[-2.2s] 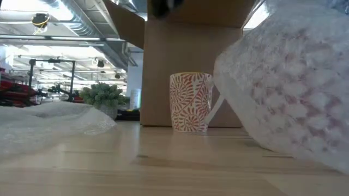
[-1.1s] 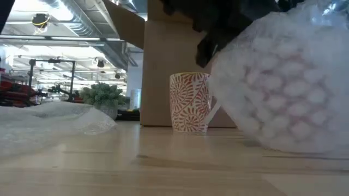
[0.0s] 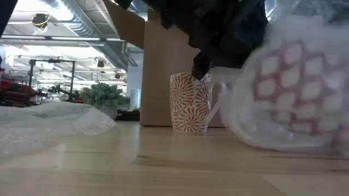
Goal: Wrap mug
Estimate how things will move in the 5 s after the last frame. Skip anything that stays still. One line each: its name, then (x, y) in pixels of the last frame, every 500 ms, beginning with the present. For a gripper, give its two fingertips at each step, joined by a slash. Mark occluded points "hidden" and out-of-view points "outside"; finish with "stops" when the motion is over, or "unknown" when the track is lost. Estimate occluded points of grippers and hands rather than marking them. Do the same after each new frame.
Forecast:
bubble-wrapped red lattice mug: (297, 86) (290, 76) (287, 80) (285, 73) (274, 75) (271, 82) (272, 82) (275, 82) (275, 82) (269, 80) (264, 79)
left gripper: (273, 87)/(284, 79) (263, 85)/(274, 77) (255, 89)/(266, 81) (252, 82)/(263, 73) (248, 51)/(258, 43) (245, 35)/(256, 27) outside outside outside outside outside

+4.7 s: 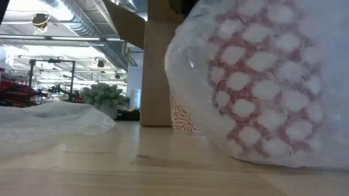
bubble-wrapped red lattice mug: (264, 79) (264, 79) (264, 79) (257, 81) (254, 82) (254, 82) (248, 80) (241, 79) (244, 81) (248, 82) (250, 82)
left gripper: outside outside outside outside outside outside outside outside outside (124, 70)/(128, 61) (146, 64)/(151, 55)

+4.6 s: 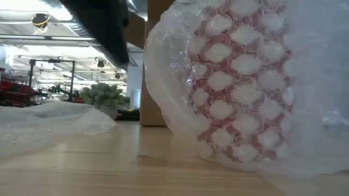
bubble-wrapped red lattice mug: (248, 82) (251, 82) (254, 82) (256, 82) (257, 82) (260, 81) (267, 81) (273, 83) (276, 84) (276, 83) (258, 19)
left gripper: (124, 70)/(128, 61) (151, 62)/(157, 54) (178, 55)/(186, 47) (201, 51)/(212, 43) (211, 60)/(222, 52) (215, 62)/(226, 54) (220, 67)/(231, 59) (221, 68)/(232, 60) (210, 64)/(221, 56) (157, 44)/(169, 34) outside

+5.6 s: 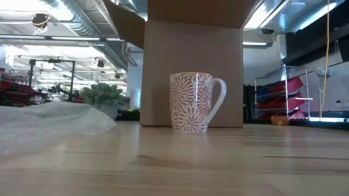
left gripper: outside outside outside outside outside outside outside outside (143, 24)/(146, 20) (164, 57)/(168, 53) (180, 88)/(184, 82)

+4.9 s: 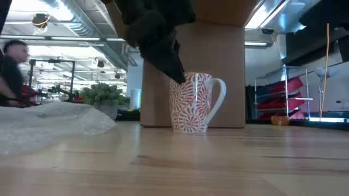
orange floral mug: (193, 102) (177, 99) (147, 46) (8, 41) (7, 73) (32, 72) (11, 73) (40, 62) (46, 47) (34, 54) (76, 86)
bubble wrap sheet: (46, 126) (46, 126) (46, 126) (46, 126) (59, 132) (71, 144) (79, 119) (81, 120) (82, 121) (82, 121) (81, 135)
left gripper: (181, 84)/(185, 79) (178, 102)/(179, 95) (145, 50)/(148, 45) outside outside (5, 76)/(14, 70) outside outside (38, 49)/(41, 44) (26, 59)/(32, 54) (82, 96)/(86, 90)
right gripper: outside outside outside (152, 21)/(155, 52) (48, 58)/(77, 74) (112, 132)/(118, 133) (87, 112)/(117, 123) (92, 103)/(120, 113) (118, 106)/(135, 111) (156, 136)/(164, 137) (139, 135)/(157, 139)

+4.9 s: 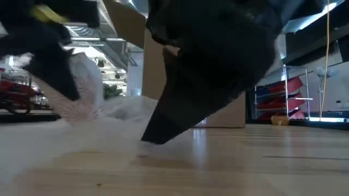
orange floral mug: (70, 89) (101, 71) (65, 71) (28, 71) (14, 61) (21, 46) (21, 64) (22, 74) (22, 74) (22, 75) hidden
bubble wrap sheet: (82, 133) (79, 143) (81, 140) (84, 138) (87, 129) (79, 106) (89, 121) (94, 130) (86, 115) (87, 99) (112, 108)
left gripper: (75, 100)/(79, 95) (111, 78)/(114, 73) outside outside outside (3, 52)/(8, 47) (9, 73)/(13, 68) (13, 85)/(18, 79) (14, 84)/(19, 78) (14, 75)/(20, 70) (15, 54)/(21, 47)
right gripper: (143, 140)/(161, 144) (124, 117)/(142, 120) (141, 123)/(157, 125) (157, 128)/(171, 131) (160, 105)/(174, 108) (134, 68)/(150, 73) (207, 103)/(219, 104) (240, 130)/(245, 124) (199, 128)/(198, 118) (179, 108)/(181, 103) (220, 104)/(219, 97)

